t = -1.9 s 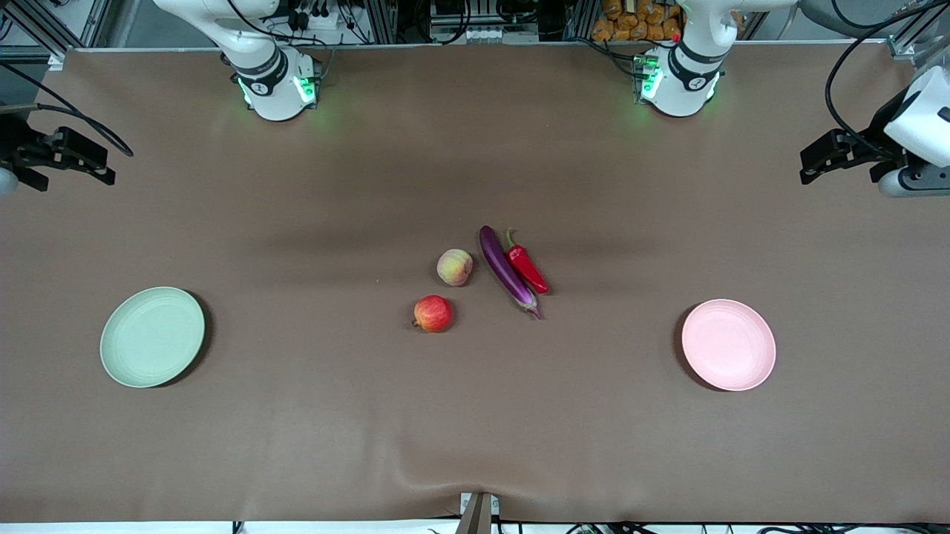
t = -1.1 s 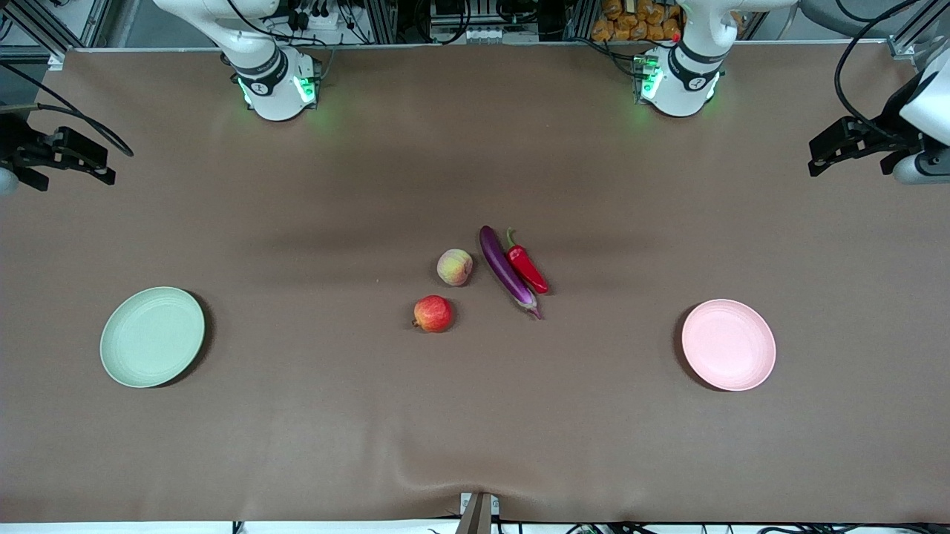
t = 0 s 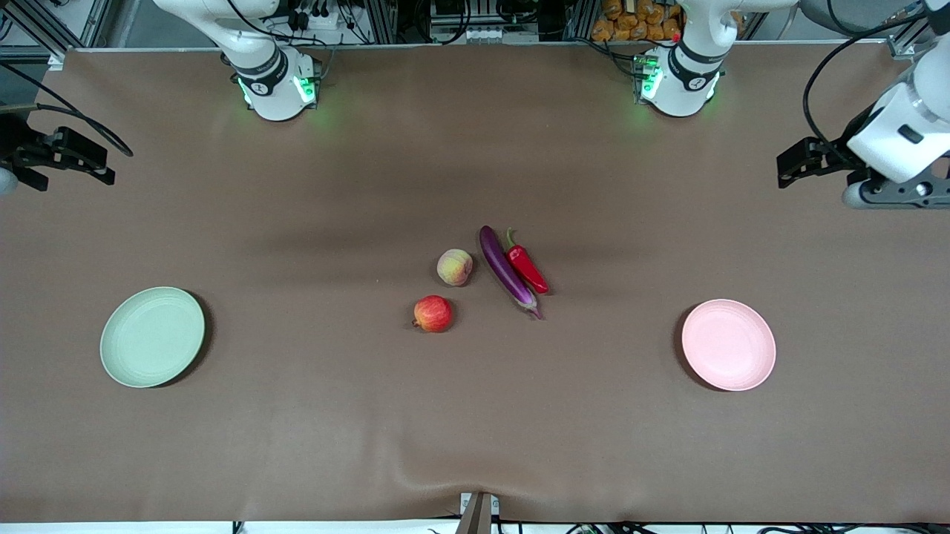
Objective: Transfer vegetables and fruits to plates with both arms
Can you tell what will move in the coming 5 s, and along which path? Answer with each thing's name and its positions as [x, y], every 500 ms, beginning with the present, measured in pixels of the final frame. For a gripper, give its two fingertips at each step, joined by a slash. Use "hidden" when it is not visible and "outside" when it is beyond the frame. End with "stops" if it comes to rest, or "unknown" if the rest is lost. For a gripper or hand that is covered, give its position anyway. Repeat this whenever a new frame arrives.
red chili pepper: [527, 267] [527, 267] [527, 267] [527, 267] [527, 267] [527, 267] [530, 268] [564, 274] [665, 299] [699, 323] [734, 346]
robot's left gripper: [781, 184]/[844, 184] [728, 208]/[787, 204] [632, 246]/[678, 233] [554, 260]/[589, 242] [527, 274]/[558, 256] [523, 283]/[549, 268] [530, 281]/[539, 275] [551, 288]/[560, 282] [702, 323]/[712, 317] [746, 357]/[754, 351] [755, 362]/[771, 349]
robot's right gripper: [50, 186]/[111, 180] [53, 184]/[114, 178] [54, 184]/[115, 177] [56, 184]/[116, 177] [56, 185]/[117, 179] [77, 207]/[134, 200] [124, 247]/[174, 242] [236, 247]/[279, 257] [387, 273]/[421, 295] [428, 282]/[457, 304] [417, 301]/[444, 324]

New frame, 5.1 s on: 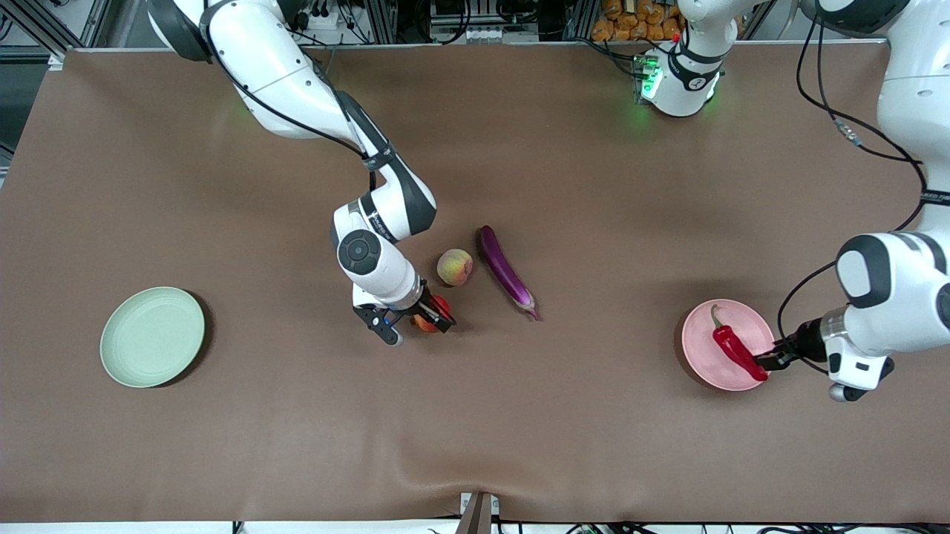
red pomegranate: [432, 313] [352, 309] [252, 301] [147, 294] [136, 301] [137, 305] [148, 306] [150, 306] hidden hidden [150, 306]
purple eggplant: [506, 270] [506, 270] [506, 270] [506, 270] [506, 270] [506, 270] [506, 270] [506, 270] [533, 285] [562, 302] [667, 327]
robot's left gripper: [758, 361]/[776, 347] [736, 341]/[773, 324] [636, 311]/[677, 293] [575, 292]/[616, 274] [522, 292]/[560, 270] [486, 296]/[521, 273] [483, 289]/[517, 269] [492, 279]/[523, 260] [501, 279]/[518, 268] [554, 313]/[566, 304] [662, 337]/[676, 329]
robot's right gripper: [418, 303]/[444, 325] [383, 305]/[409, 327] [218, 301]/[255, 311] [120, 294]/[154, 291] [113, 305]/[147, 300] [121, 309]/[154, 306] [124, 312]/[161, 307] [149, 309]/[189, 297] [212, 290]/[254, 293] [245, 279]/[285, 288] [353, 260]/[390, 280]

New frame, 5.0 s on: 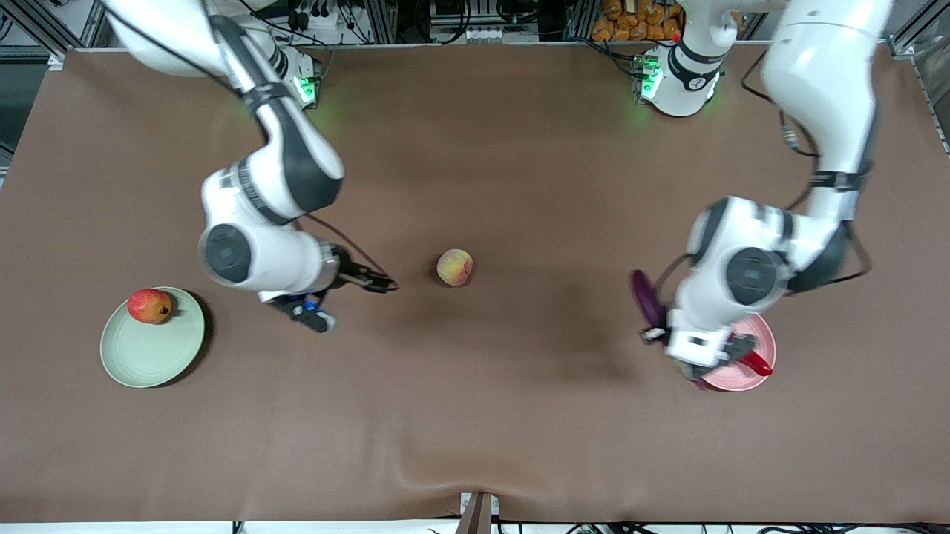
purple eggplant: [665, 326] [730, 332] [729, 343] [722, 344] [716, 347] stops
yellow-pink peach: [454, 267] [454, 267] [454, 267] [456, 270] [356, 290] [209, 312] [145, 328] [154, 347] [165, 356] stops
robot's left gripper: [657, 336]/[672, 328] [723, 341]/[737, 334] [721, 351]/[734, 344] [715, 353]/[728, 345] [710, 357]/[726, 348] [719, 368]/[755, 350] [741, 364]/[780, 345] [771, 333]/[821, 318] [787, 270]/[845, 256] [794, 223]/[856, 211] [798, 183]/[859, 174]
robot's right gripper: [350, 260]/[387, 280] [418, 256]/[448, 282] [435, 257]/[462, 282] [443, 259]/[462, 276] [340, 283]/[364, 299] [184, 312]/[214, 315] [118, 332]/[151, 330] [130, 348]/[161, 346] [139, 346]/[181, 344] [149, 336]/[196, 327] [129, 314]/[181, 302]

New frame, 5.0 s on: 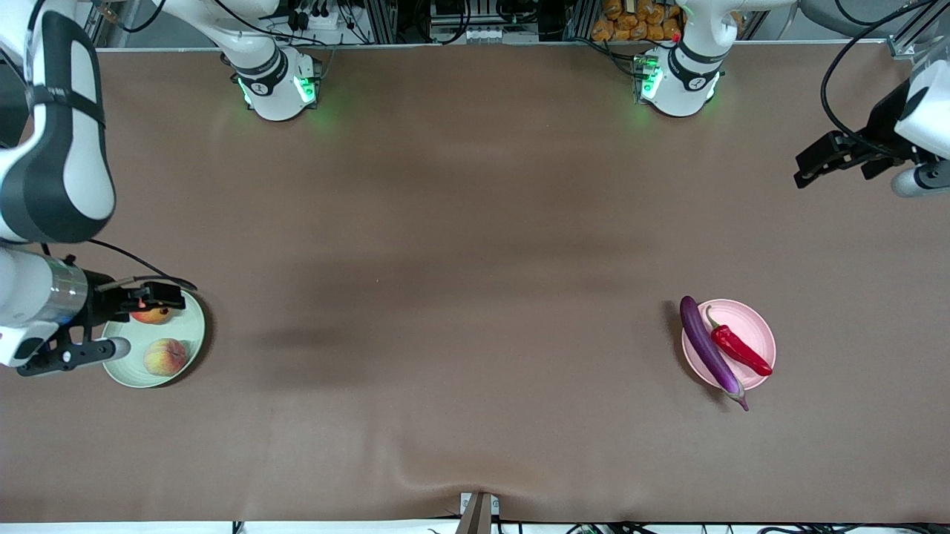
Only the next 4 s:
robot's left gripper: [799, 184]/[860, 175] [792, 153]/[851, 144] [785, 139]/[845, 131] [780, 140]/[840, 132] [779, 141]/[838, 133] [779, 140]/[839, 132] [784, 136]/[847, 134] [797, 143]/[860, 141] [801, 148]/[864, 146]
robot's right gripper: [130, 315]/[181, 303] [148, 274]/[204, 276] [78, 254]/[143, 246] [43, 233]/[106, 223] [61, 225]/[123, 214] [41, 216]/[104, 208] [52, 211]/[112, 204] stops

